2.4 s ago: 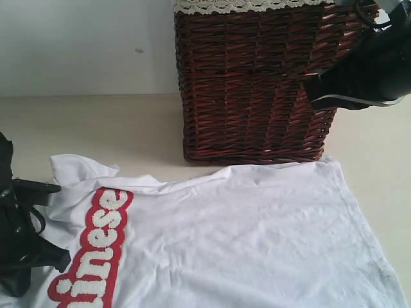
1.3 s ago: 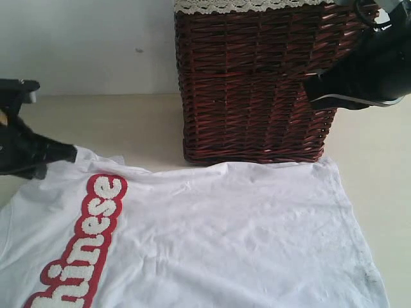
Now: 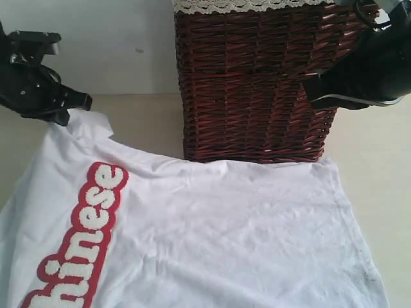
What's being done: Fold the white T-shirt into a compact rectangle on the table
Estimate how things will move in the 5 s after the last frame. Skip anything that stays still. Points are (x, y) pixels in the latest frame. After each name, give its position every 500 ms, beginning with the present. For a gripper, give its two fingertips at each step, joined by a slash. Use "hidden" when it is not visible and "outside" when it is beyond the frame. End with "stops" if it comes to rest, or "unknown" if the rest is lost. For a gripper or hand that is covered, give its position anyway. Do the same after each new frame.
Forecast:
white T-shirt with red lettering: (184, 239) (181, 236) (178, 232) (180, 238) (180, 240) (180, 240) (180, 240) (179, 238) (176, 237) (173, 237) (170, 237)
robot's left gripper: (63, 119)/(68, 120) (49, 98)/(54, 99) (61, 89)/(70, 92) (39, 74)/(70, 78) (61, 147)/(73, 149) (86, 130)/(86, 130) (74, 125)/(74, 125) (52, 117)/(53, 117) (74, 143)/(74, 143) (74, 118)/(74, 118) outside/(0, 168)
robot's right gripper: (310, 102)/(311, 102) (310, 102)/(311, 102) (310, 101)/(311, 101) (310, 99)/(311, 98) (310, 98)/(310, 98) (308, 104)/(309, 104) (305, 116)/(306, 116) (305, 121)/(305, 121) (305, 123)/(305, 123) (294, 157)/(295, 157) (314, 235)/(314, 235)

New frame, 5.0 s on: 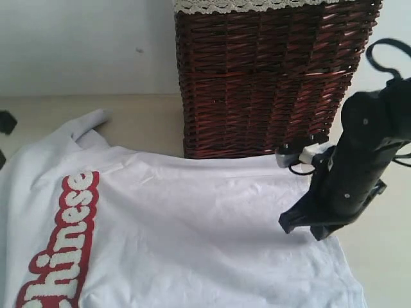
white T-shirt with red lettering: (170, 237) (175, 237) (188, 238) (202, 240) stops
robot's left gripper: outside/(0, 168) (3, 220)/(3, 220) (17, 219)/(35, 229) outside/(6, 265) outside/(7, 249) (5, 208)/outside (10, 229)/(4, 267) (24, 225)/(2, 290) (8, 227)/outside (9, 231)/outside (8, 219)/outside
robot's right gripper: (314, 235)/(314, 235) (337, 239)/(337, 239) (362, 242)/(362, 242) outside outside (359, 199)/(360, 199) (358, 198)/(358, 198) stops

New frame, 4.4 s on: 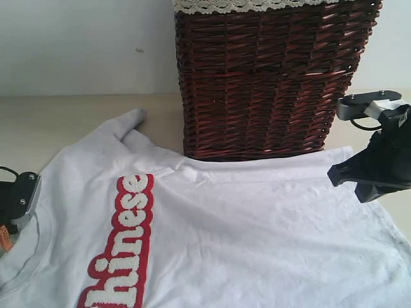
robot's left gripper: (13, 234)/outside (4, 225)/outside (22, 229)/(5, 289) (14, 232)/outside (12, 220)/outside (24, 203)/(7, 265) (20, 223)/outside (21, 225)/outside stops
robot's right gripper: (357, 197)/(357, 197) (356, 197)/(356, 197) (356, 197)/(356, 197) (356, 197)/(356, 197) (356, 197)/(356, 197) (356, 197)/(356, 197) (356, 197)/(356, 197) (356, 198)/(356, 198) (335, 198)/(353, 194) (338, 220)/(380, 188) outside/(390, 193)

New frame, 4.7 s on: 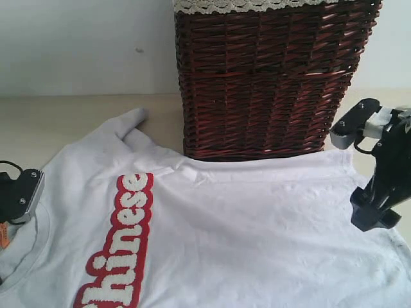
robot's right gripper: (354, 225)/(387, 182) outside/(386, 190) (394, 262)/(369, 205) (409, 264)/(379, 211) (402, 255)/(374, 201) (408, 264)/(381, 210) (402, 262)/(376, 207) (401, 268)/(375, 214) (401, 268)/(375, 214) (393, 268)/(372, 214) (401, 267)/(376, 213)

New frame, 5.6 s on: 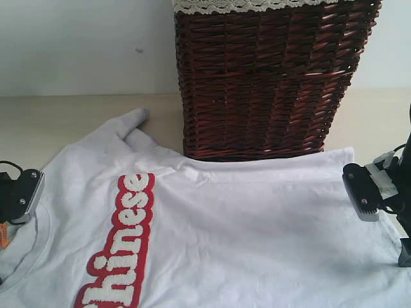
robot's right gripper: (401, 265)/(375, 211) (400, 264)/(375, 210) (396, 248)/(381, 219) (387, 232)/(385, 227) stops

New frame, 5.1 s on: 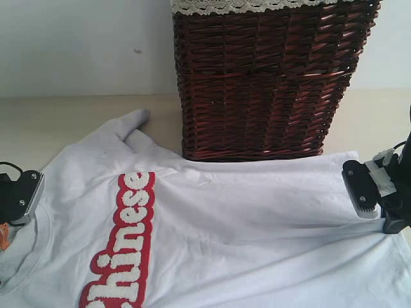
white T-shirt with red lettering: (205, 239) (204, 238) (204, 238) (204, 238) (204, 238) (204, 237) (203, 236) (202, 235) (193, 224) (184, 187) (189, 153)
robot's left gripper: (21, 228)/outside (12, 251)/(10, 257) (12, 251)/(10, 257) (12, 251)/(10, 257) (14, 251)/(12, 257) (20, 236)/(18, 242) (21, 232)/(19, 238) (22, 234)/(20, 240) (15, 200)/(14, 206) outside outside
robot's right gripper: (386, 232)/(384, 227) (386, 232)/(384, 227) (386, 232)/(384, 227) (386, 232)/(384, 227) (386, 232)/(384, 227) (386, 232)/(384, 227) (378, 227)/(377, 223) (369, 221)/(369, 217) (382, 177)/(382, 173) outside outside

